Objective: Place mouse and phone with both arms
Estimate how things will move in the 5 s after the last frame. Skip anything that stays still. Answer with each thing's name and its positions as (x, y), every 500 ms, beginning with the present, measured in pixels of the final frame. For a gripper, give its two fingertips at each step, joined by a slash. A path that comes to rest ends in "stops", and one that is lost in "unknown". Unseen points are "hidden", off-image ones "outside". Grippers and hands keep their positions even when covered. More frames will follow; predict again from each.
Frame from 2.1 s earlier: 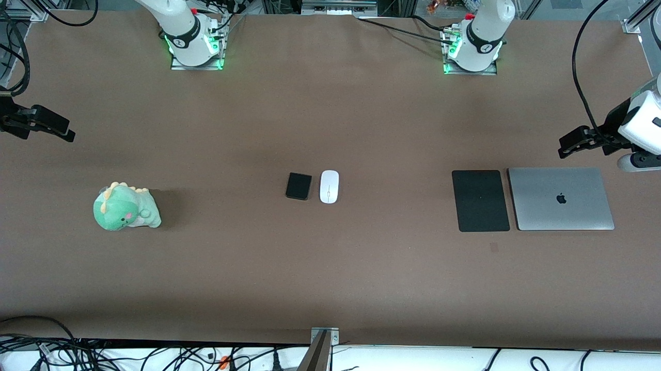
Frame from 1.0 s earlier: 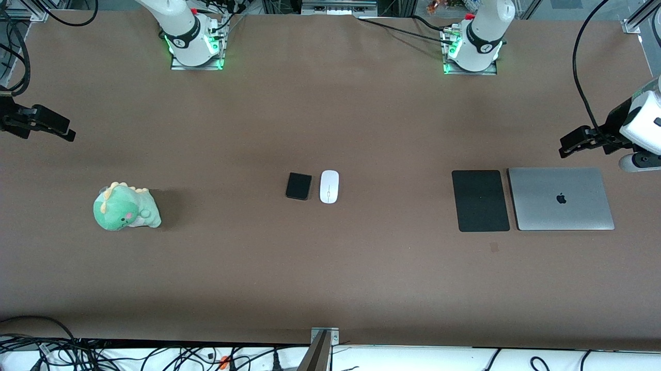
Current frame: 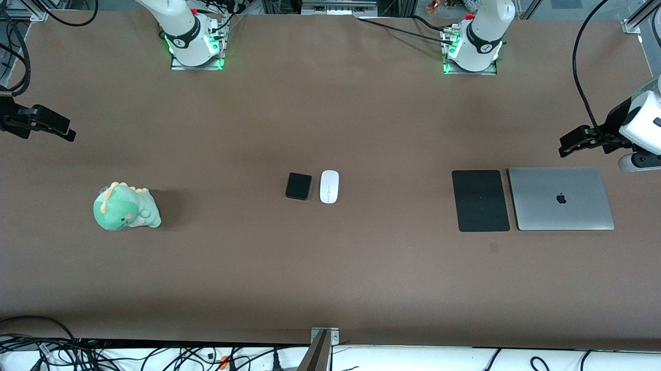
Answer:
robot's left gripper: (562, 153)/(603, 149) (556, 152)/(596, 149) (553, 153)/(592, 150) (543, 154)/(579, 151) (459, 174)/(489, 170) (354, 169)/(384, 165) (314, 168)/(341, 167) (316, 173)/(342, 172) (317, 180)/(343, 178) stops
robot's right gripper: (31, 135)/(72, 138) (33, 135)/(75, 137) (34, 135)/(75, 137) (35, 134)/(76, 137) (38, 134)/(78, 136) (43, 133)/(83, 135) (46, 134)/(86, 137) (49, 135)/(89, 137) (50, 135)/(90, 137) (53, 135)/(93, 137) (57, 137)/(96, 138)

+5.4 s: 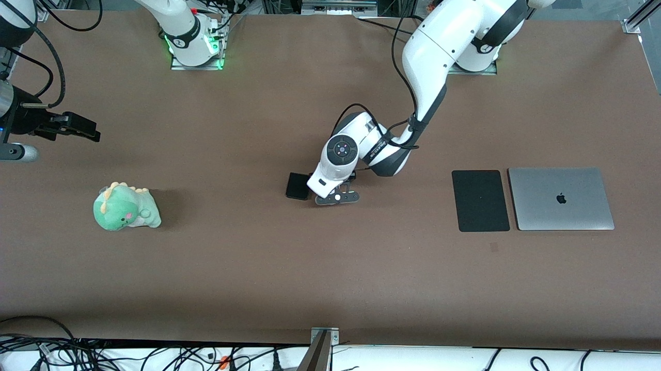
white computer mouse: hidden hidden hidden (479, 230) (497, 218) (493, 208) (489, 204) stops
robot's left gripper: (321, 183)/(338, 182) (343, 201)/(361, 198) (410, 225)/(430, 221) (477, 223)/(499, 221) (485, 212)/(505, 211) (480, 201)/(499, 201) (476, 199)/(501, 200) (491, 208)/(520, 208) (528, 198)/(564, 197) (562, 168)/(605, 167) (577, 145)/(620, 144)
robot's right gripper: (57, 137)/(97, 138) (60, 137)/(100, 138) (79, 141)/(118, 140) (142, 160)/(178, 163) (211, 183)/(243, 189) (253, 194)/(283, 200) (280, 188)/(307, 193) (286, 185)/(312, 188) (286, 185)/(311, 188) (287, 187)/(310, 190) (282, 184)/(303, 188)

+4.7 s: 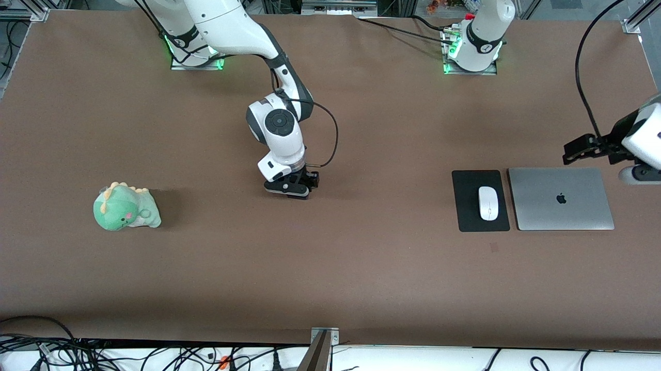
small black folded phone: (299, 187) (289, 189) (239, 203) (196, 207) stops
robot's left gripper: (566, 161)/(608, 160) (576, 144)/(619, 144) (569, 151)/(612, 151) stops
robot's right gripper: (288, 187)/(309, 190) (272, 188)/(295, 191) (222, 201)/(247, 203) (179, 208)/(202, 210) (178, 204)/(200, 206) (178, 204)/(200, 205) (176, 204)/(202, 205) (176, 209)/(203, 209) (157, 202)/(185, 203) (124, 181)/(153, 181) (87, 142)/(126, 144)

